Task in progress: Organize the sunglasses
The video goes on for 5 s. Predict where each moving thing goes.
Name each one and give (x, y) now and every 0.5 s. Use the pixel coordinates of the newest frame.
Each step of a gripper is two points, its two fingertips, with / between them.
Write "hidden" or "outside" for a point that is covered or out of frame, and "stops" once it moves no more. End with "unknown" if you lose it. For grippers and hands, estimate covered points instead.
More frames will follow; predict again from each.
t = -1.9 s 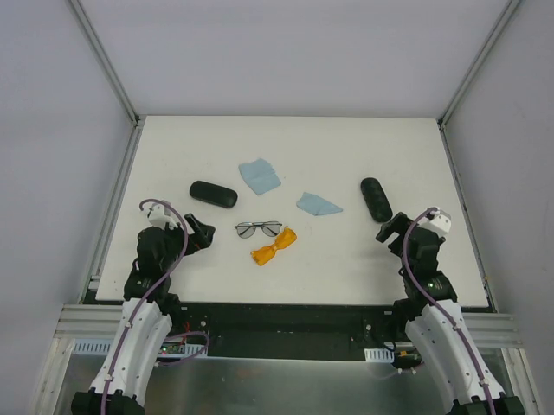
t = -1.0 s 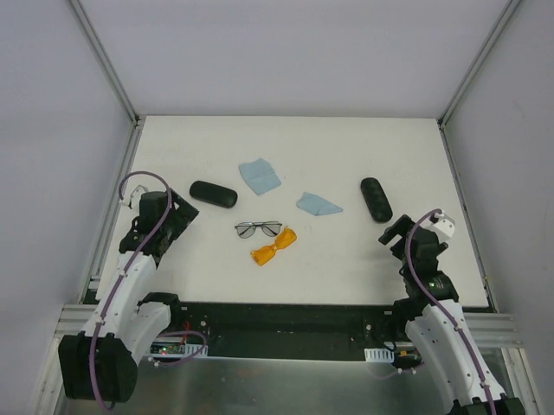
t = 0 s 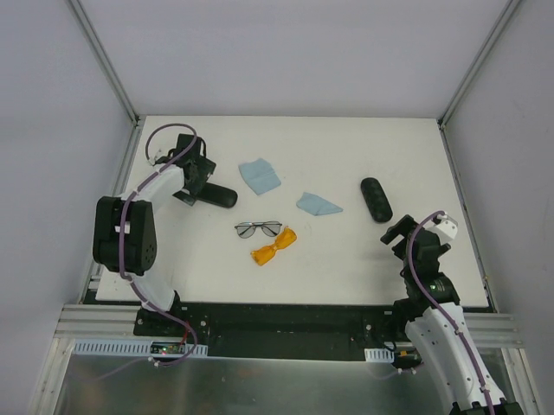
black glasses case: (213, 194) (214, 194) (229, 189) (269, 205) (299, 214) (309, 214) (311, 215) (304, 215) (303, 218) (307, 220) (306, 221)
robot's left gripper: (195, 198)/(210, 173) (205, 200)/(215, 182) (218, 187)/(229, 175) (268, 202)/(276, 198) (304, 205)/(305, 209) (312, 202)/(311, 207) (315, 204)/(314, 209) (304, 204)/(311, 208) (304, 207)/(310, 212) (310, 209)/(308, 215) (310, 209)/(307, 216)
robot's right gripper: (391, 229)/(415, 246) (390, 228)/(414, 245) (382, 228)/(406, 242) (329, 223)/(343, 223) (311, 230)/(314, 218) (307, 241)/(309, 226) (307, 237)/(308, 228) (312, 228)/(314, 226) (306, 237)/(318, 224) (307, 237)/(307, 222) (304, 236)/(303, 226)

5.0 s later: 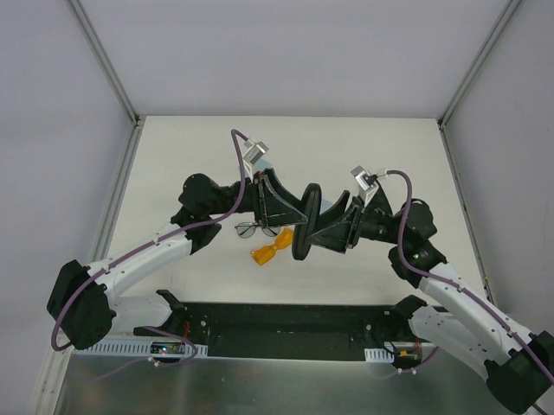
black glasses case: (306, 221) (309, 216) (307, 220) (309, 220) (316, 229) (321, 227) (320, 221) (314, 227) (308, 229) stops
robot's left gripper: (310, 209)/(307, 216) (303, 204)/(310, 211) (296, 209)/(310, 213) (296, 211)/(308, 216) (304, 215)/(310, 223) (297, 207)/(310, 220) (246, 210)/(269, 210) (222, 224)/(249, 222) (221, 229)/(250, 227) (230, 185)/(253, 183) (235, 176)/(252, 174)
robot's right gripper: (304, 236)/(303, 227) (309, 230)/(316, 223) (308, 232)/(328, 226) (325, 225)/(339, 220) (330, 234)/(329, 225) (326, 228)/(325, 228) (306, 211)/(306, 211) (296, 215)/(297, 215) (296, 218)/(307, 220) (322, 204)/(334, 203) (334, 212)/(345, 212)

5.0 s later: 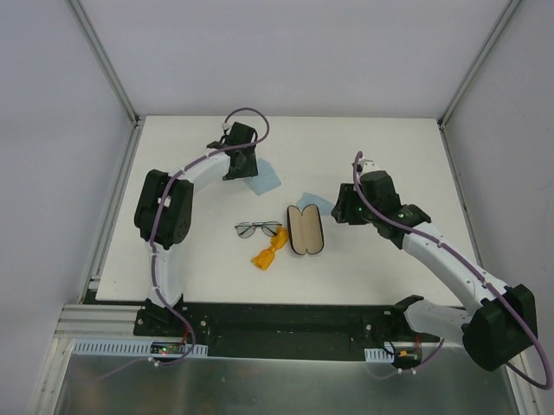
light blue cleaning cloth: (260, 176) (261, 180) (251, 188) (246, 208) (226, 221) (220, 229) (220, 232) (230, 242) (265, 260) (275, 261) (273, 259)
orange sunglasses: (271, 248) (271, 248) (271, 248) (271, 248) (269, 247) (266, 246) (254, 220) (246, 206) stops
wire-frame aviator sunglasses: (258, 229) (258, 229) (258, 229) (258, 229) (258, 229) (257, 228) (242, 208) (231, 197) stops
robot's left gripper: (235, 177)/(252, 174) (248, 176)/(249, 176) (246, 188)/(247, 188) (244, 200)/(245, 200) (219, 217)/(219, 217) (216, 222)/(216, 222) (216, 224)/(217, 224) (225, 230)/(226, 230) (266, 252)/(266, 252) (243, 249)/(268, 251) (225, 245)/(244, 244)
robot's right gripper: (334, 212)/(345, 212) (329, 215)/(340, 215) (318, 213)/(328, 212) (301, 235)/(311, 232) (286, 269)/(295, 265) (272, 255)/(281, 252) (260, 222)/(269, 221) (258, 206)/(268, 204) (302, 213)/(315, 211) (318, 255)/(331, 252) (299, 260)/(310, 258)

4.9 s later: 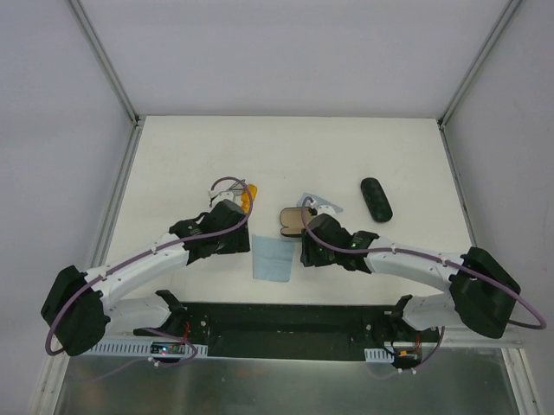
light blue cleaning cloth: (273, 259) (272, 259) (277, 259) (288, 262) (295, 264) (295, 264) (295, 264) (295, 264) (298, 260) (301, 258) (302, 257)
robot's left gripper: (228, 245)/(248, 244) (221, 246)/(239, 244) (223, 243)/(238, 241) (240, 240)/(253, 240) (264, 240)/(275, 242) (266, 239)/(276, 241) (261, 239)/(272, 244) (252, 238)/(263, 242) (261, 239)/(272, 245) (278, 240)/(287, 249) (285, 241)/(291, 250)
robot's right gripper: (302, 259)/(313, 257) (288, 254)/(297, 253) (285, 248)/(285, 248) (304, 249)/(304, 249) (319, 260)/(328, 259) (322, 267)/(331, 266) (312, 270)/(320, 266) (312, 272)/(319, 267) (311, 264)/(312, 264) (318, 260)/(318, 260) (317, 259)/(318, 259)

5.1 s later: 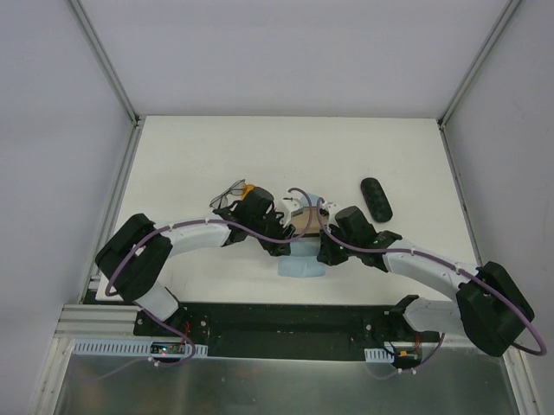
light blue cleaning cloth: (302, 257) (302, 257) (302, 256) (303, 245) (304, 236) (305, 230) (306, 225) (306, 223) (306, 221) stops
robot's left gripper: (285, 244)/(291, 252) (288, 253)/(292, 260) (289, 256)/(289, 256) (293, 244)/(294, 245) (294, 226)/(294, 226) (294, 219)/(294, 220) (294, 215)/(295, 215) (293, 211)/(293, 211) stops
robot's right gripper: (318, 258)/(318, 258) (318, 257)/(318, 257) (318, 256)/(318, 256) (315, 247)/(315, 247) (317, 233)/(318, 233) (322, 222)/(323, 222) (323, 217)/(323, 217) (323, 214)/(323, 214) (324, 212)/(324, 212) stops

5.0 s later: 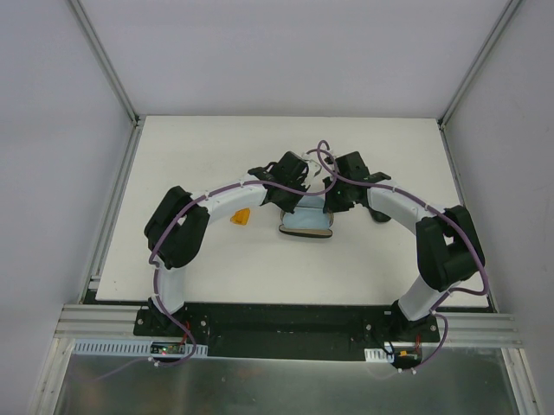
robot's left gripper: (294, 208)/(294, 208) (295, 206)/(295, 207) (295, 206)/(295, 207) (294, 204)/(297, 206) (292, 200)/(297, 204) (273, 201)/(282, 205) (233, 213)/(247, 214) (220, 217)/(238, 216) (221, 218)/(239, 216) (225, 212)/(242, 211) (235, 196)/(248, 196)
robot's right gripper: (325, 211)/(325, 211) (325, 210)/(325, 210) (325, 209)/(326, 209) (325, 209)/(327, 208) (325, 207)/(331, 206) (331, 207)/(336, 206) (340, 204)/(340, 204) (331, 202)/(331, 202) (330, 206)/(330, 206) (330, 215)/(330, 215) (330, 221)/(330, 221)

